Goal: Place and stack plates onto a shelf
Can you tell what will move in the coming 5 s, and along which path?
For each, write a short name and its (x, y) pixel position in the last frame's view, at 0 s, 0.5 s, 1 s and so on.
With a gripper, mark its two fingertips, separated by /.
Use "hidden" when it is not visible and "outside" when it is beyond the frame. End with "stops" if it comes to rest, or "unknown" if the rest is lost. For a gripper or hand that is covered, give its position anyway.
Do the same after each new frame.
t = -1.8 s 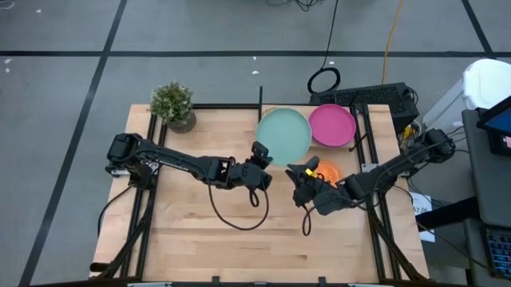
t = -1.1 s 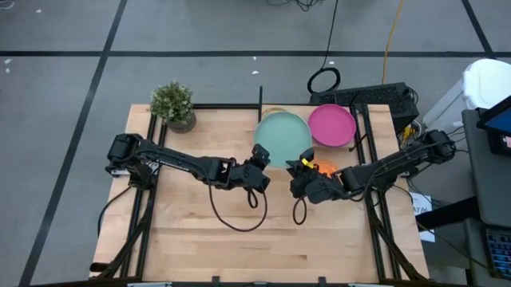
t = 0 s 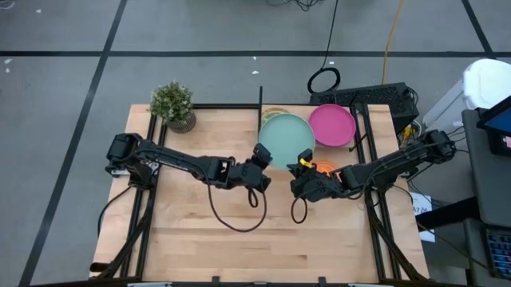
teal plate: (287, 142) (293, 136) (306, 129) (315, 120) (324, 118) (331, 121) stops
robot's left gripper: (272, 159)/(271, 161) (277, 154)/(274, 165) (273, 149)/(274, 163) (251, 149)/(255, 162) (241, 157)/(246, 170) (237, 161)/(242, 174) (239, 161)/(244, 174) stops
robot's right gripper: (287, 165)/(287, 165) (289, 159)/(289, 159) (302, 154)/(302, 154) (307, 141)/(307, 141) (315, 136)/(315, 136) (320, 137)/(320, 137) (323, 138)/(323, 138) (322, 140)/(323, 138) (321, 140)/(323, 136) (322, 140)/(324, 134) (317, 151)/(319, 145)

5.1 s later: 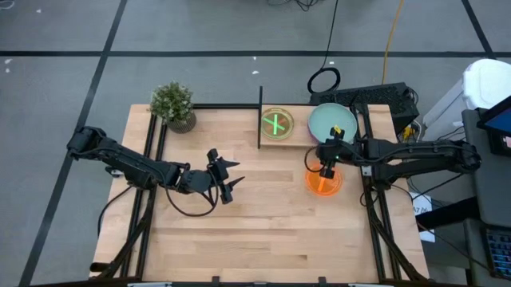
translucent orange plate: (323, 179) (323, 179) (323, 179) (323, 178) (323, 178) (322, 178) (317, 177) (312, 177) (306, 165) (300, 151) (295, 139)
robot's right gripper: (316, 153)/(318, 147) (316, 174)/(317, 168) (319, 192)/(320, 185) (322, 201)/(323, 195) (323, 201)/(324, 194) (322, 198)/(323, 194) (321, 195)/(321, 195) (317, 193)/(317, 193) (309, 183)/(309, 183) (304, 169)/(304, 169) (303, 151)/(303, 151)

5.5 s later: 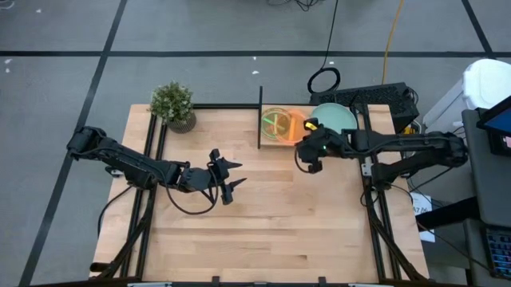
translucent orange plate: (291, 128) (283, 125) (279, 123) stops
robot's left gripper: (243, 165)/(247, 179) (243, 165)/(247, 179) (242, 166)/(246, 179) (242, 166)/(246, 179) (242, 166)/(246, 179) (242, 166)/(246, 179) (242, 166)/(246, 179) (242, 166)/(246, 179) (244, 167)/(248, 180) (247, 169)/(249, 178) (250, 168)/(250, 168)
robot's right gripper: (295, 144)/(295, 144) (288, 140)/(288, 140) (282, 137)/(282, 137) (278, 136)/(278, 136) (278, 137)/(278, 137) (278, 137)/(278, 137) (277, 138)/(277, 133) (279, 138)/(280, 133) (286, 147)/(286, 144) (295, 156)/(295, 156) (301, 158)/(301, 158)

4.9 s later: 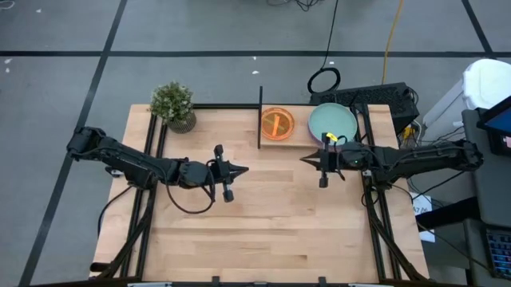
robot's left gripper: (249, 169)/(249, 169) (251, 168)/(251, 168) (241, 166)/(241, 166) (224, 165)/(224, 165) (215, 163)/(215, 163) (211, 163)/(211, 163) (210, 163)/(210, 163) (210, 165)/(210, 165) (209, 166)/(209, 166) (204, 166)/(204, 166) (201, 166)/(201, 166)
robot's right gripper: (300, 158)/(300, 158) (307, 160)/(307, 160) (310, 164)/(310, 164) (313, 164)/(313, 164) (315, 163)/(315, 163) (318, 164)/(318, 164) stops

